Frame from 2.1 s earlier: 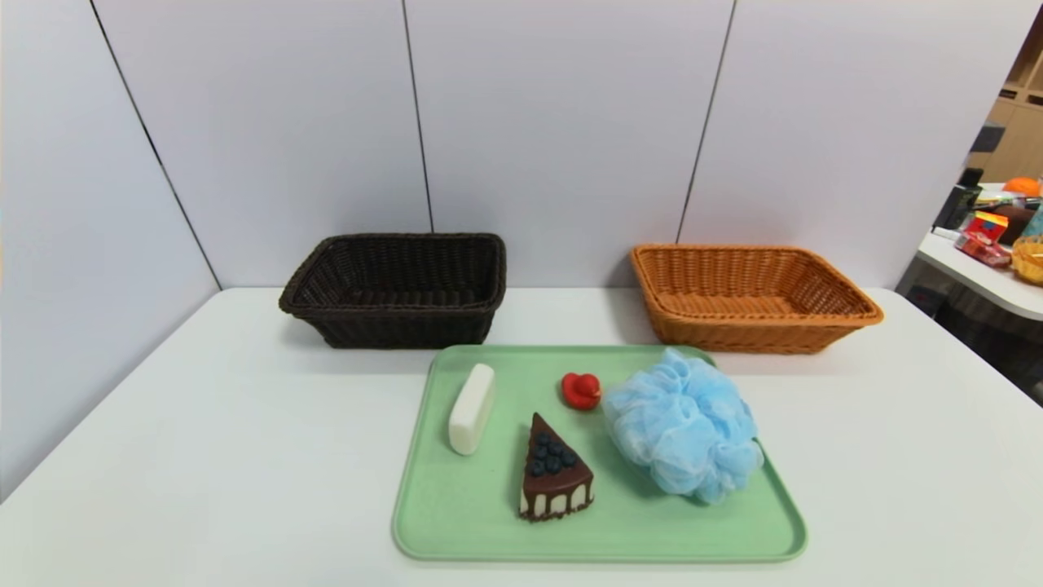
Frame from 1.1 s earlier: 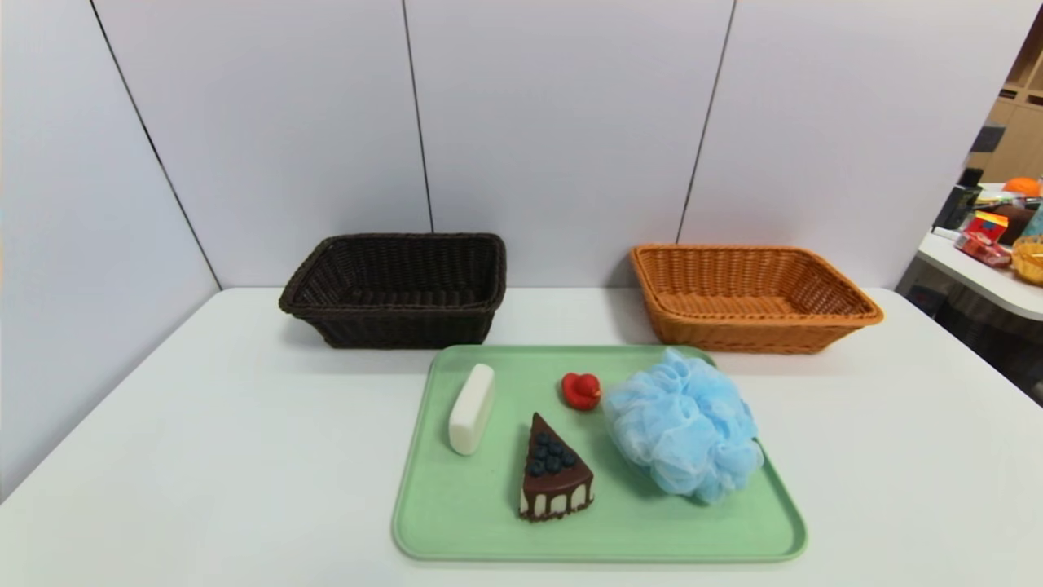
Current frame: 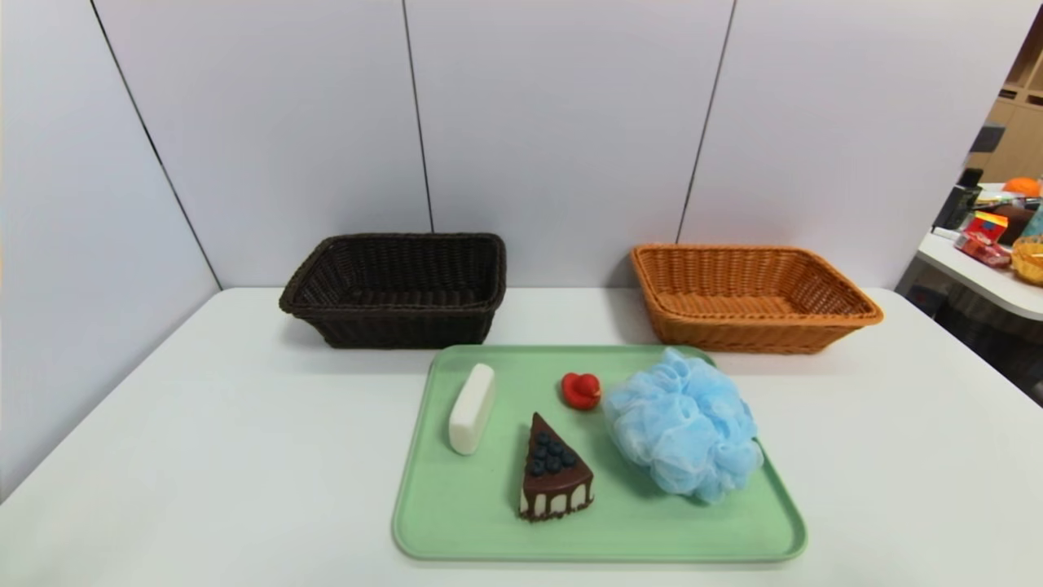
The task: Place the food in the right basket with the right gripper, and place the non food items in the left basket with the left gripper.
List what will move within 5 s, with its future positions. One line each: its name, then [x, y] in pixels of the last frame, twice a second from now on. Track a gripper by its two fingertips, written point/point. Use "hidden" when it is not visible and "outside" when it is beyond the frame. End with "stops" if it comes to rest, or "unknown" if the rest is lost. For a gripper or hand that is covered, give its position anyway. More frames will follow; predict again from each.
blue bath sponge: [681, 426] [681, 426] [681, 426] [681, 426] [681, 426] [679, 425] [676, 423] [672, 422] [663, 425] [664, 427] [675, 402]
robot's left gripper: outside [147, 263]/[228, 282] [242, 331]/[320, 348] [251, 338]/[330, 358] [246, 340]/[328, 364] [239, 338]/[321, 363] [241, 342]/[323, 367] stops
robot's right gripper: outside [899, 303]/[987, 266] [777, 357]/[856, 321] [727, 401]/[801, 359] [692, 449]/[763, 400] [667, 450]/[734, 401] [654, 446]/[719, 398] [652, 464]/[713, 410] [660, 451]/[698, 417] [680, 441]/[682, 439] [689, 432]/[692, 430]

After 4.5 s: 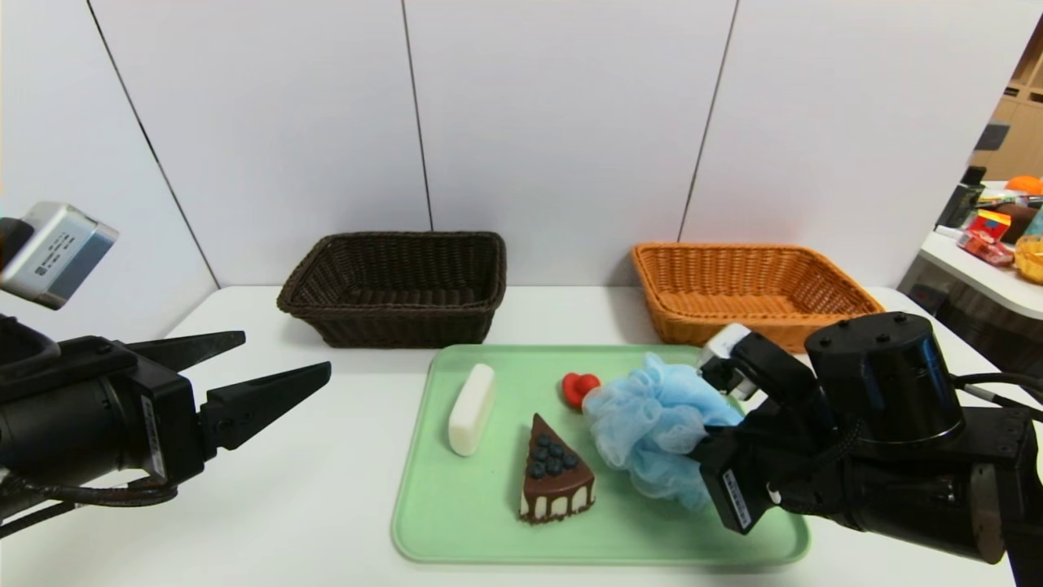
blue bath sponge: [663, 429] [675, 403] [685, 339] [659, 194] [559, 116] [458, 124] [422, 197] [433, 233] [438, 273] stops
robot's left gripper: [243, 342]/[324, 368] [243, 344]/[324, 371] [243, 341]/[324, 367] [243, 341]/[324, 367] [239, 343]/[320, 370] [239, 357]/[319, 386] [237, 365]/[318, 395] stops
robot's right gripper: [680, 441]/[682, 439] [688, 434]/[690, 432] [712, 371]/[714, 368] [712, 191]/[715, 189] [593, 128]/[596, 126] [472, 117]/[475, 116] [438, 209]/[440, 208] [446, 229]/[448, 228] [430, 242]/[463, 220] [424, 229]/[476, 193] [473, 297]/[528, 242]

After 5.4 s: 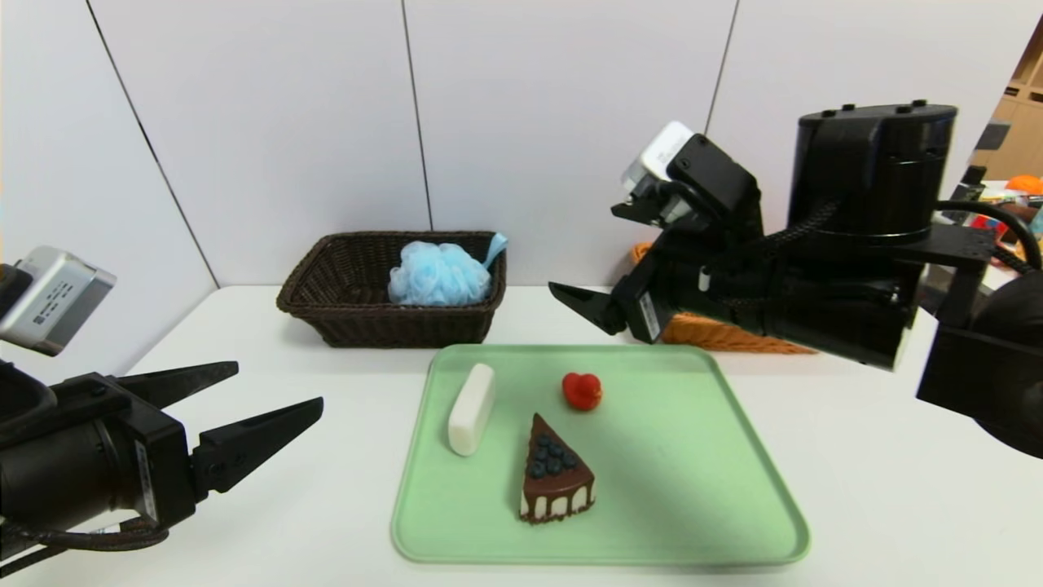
robot's right gripper: [553, 286]/[613, 215] [607, 345]/[665, 267] [607, 359]/[663, 289] [586, 368]/[639, 304] [571, 389]/[621, 328] [565, 405]/[613, 344] [556, 400]/[604, 342] [560, 408]/[606, 350] [563, 412]/[609, 354] [565, 420]/[610, 362] [565, 425]/[610, 368]

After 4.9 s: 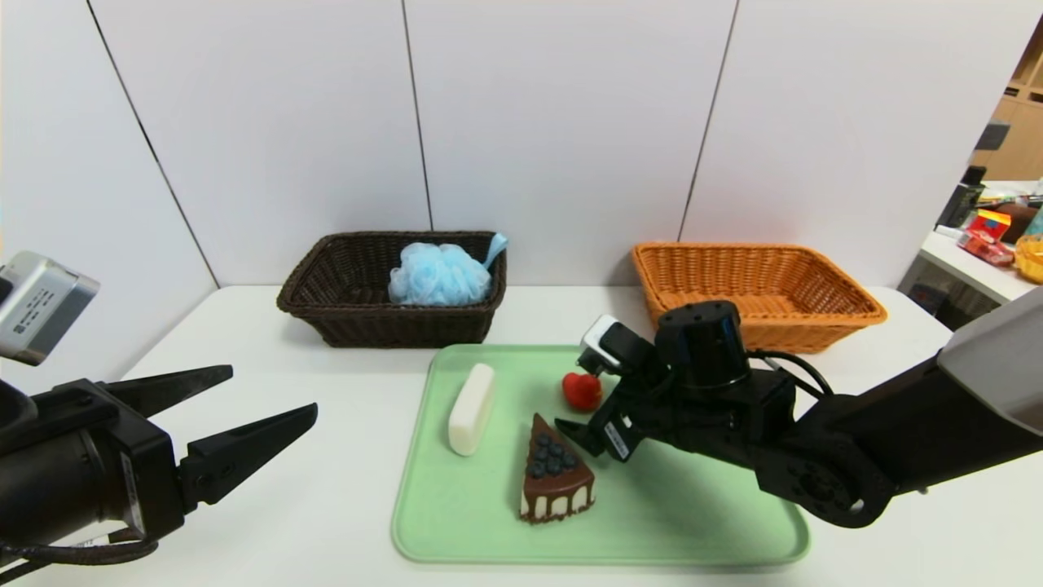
red toy duck: [580, 390] [580, 390] [580, 390] [581, 388] [588, 382] [591, 362] [579, 304] [554, 186] [505, 161] [465, 195] [451, 241]
robot's left gripper: [231, 377]/[311, 410] [231, 380]/[311, 414] [233, 385]/[312, 420] [234, 390]/[313, 425] [233, 389]/[312, 425] [233, 390]/[312, 426] [233, 388]/[312, 424] [232, 388]/[311, 423] [231, 394]/[310, 431] [232, 402]/[311, 439] [233, 411]/[312, 450]
robot's right gripper: [565, 423]/[610, 365] [568, 423]/[612, 366] [574, 411]/[618, 357] [572, 404]/[609, 360] [581, 391]/[596, 373] [583, 373]/[595, 359] [569, 314]/[582, 299] [542, 183]/[558, 170] [491, 166]/[506, 155] [457, 198]/[470, 188] [447, 244]/[458, 235]

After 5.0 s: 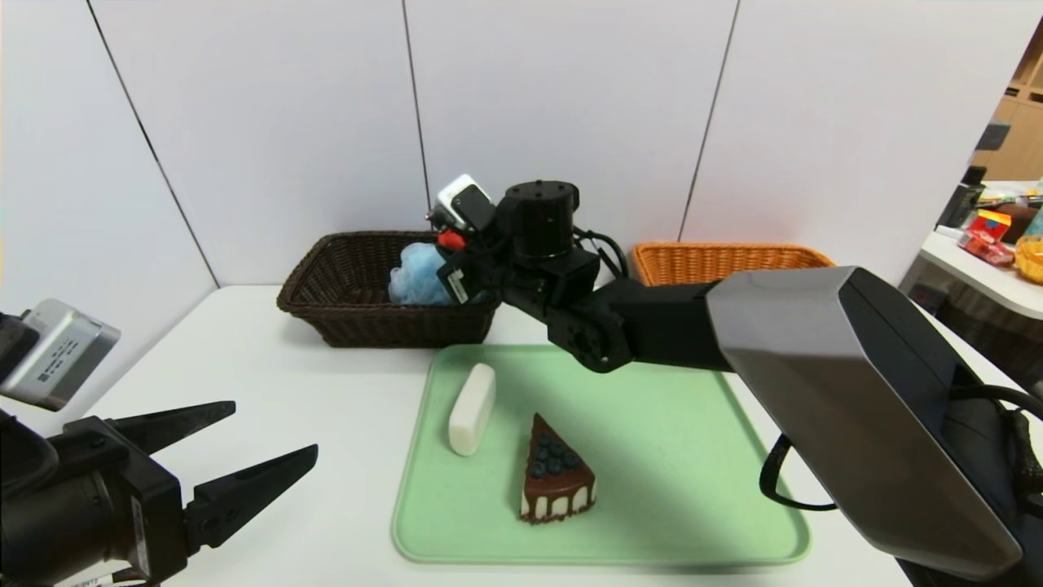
red toy duck: [451, 241] [476, 283] stops
robot's left gripper: [233, 411]/[312, 450] [234, 414]/[312, 453] [234, 414]/[312, 453] [232, 413]/[310, 452] [229, 416]/[307, 458] [225, 421]/[303, 464] [224, 425]/[301, 470] [221, 431]/[299, 476] stops
robot's right gripper: [447, 244]/[458, 235] [435, 257]/[469, 229] [435, 253]/[483, 215] [456, 255]/[510, 205] [493, 228]/[559, 162] [568, 231]/[650, 159] [606, 302]/[693, 239] [591, 361]/[679, 296] [555, 379]/[646, 322] [510, 414]/[608, 361] [502, 434]/[607, 394]

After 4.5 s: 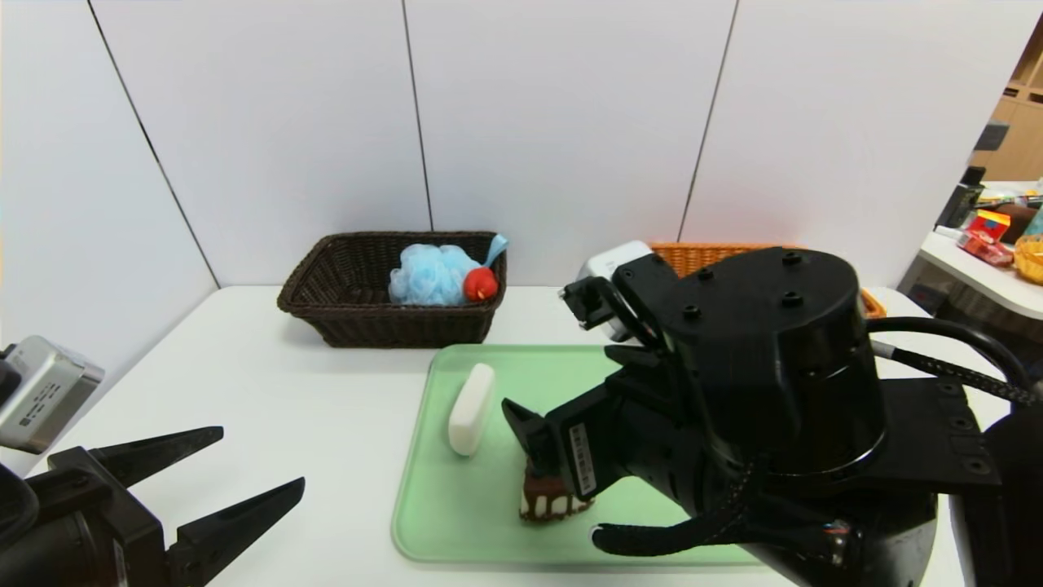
robot's right gripper: [512, 410]/[609, 357] [503, 434]/[608, 392] [495, 449]/[606, 420] [505, 474]/[618, 449] [502, 476]/[612, 451] [509, 471]/[612, 450] [505, 469]/[602, 450] [503, 475]/[597, 457] [504, 482]/[597, 464] [527, 480]/[576, 470] [531, 481]/[574, 472]

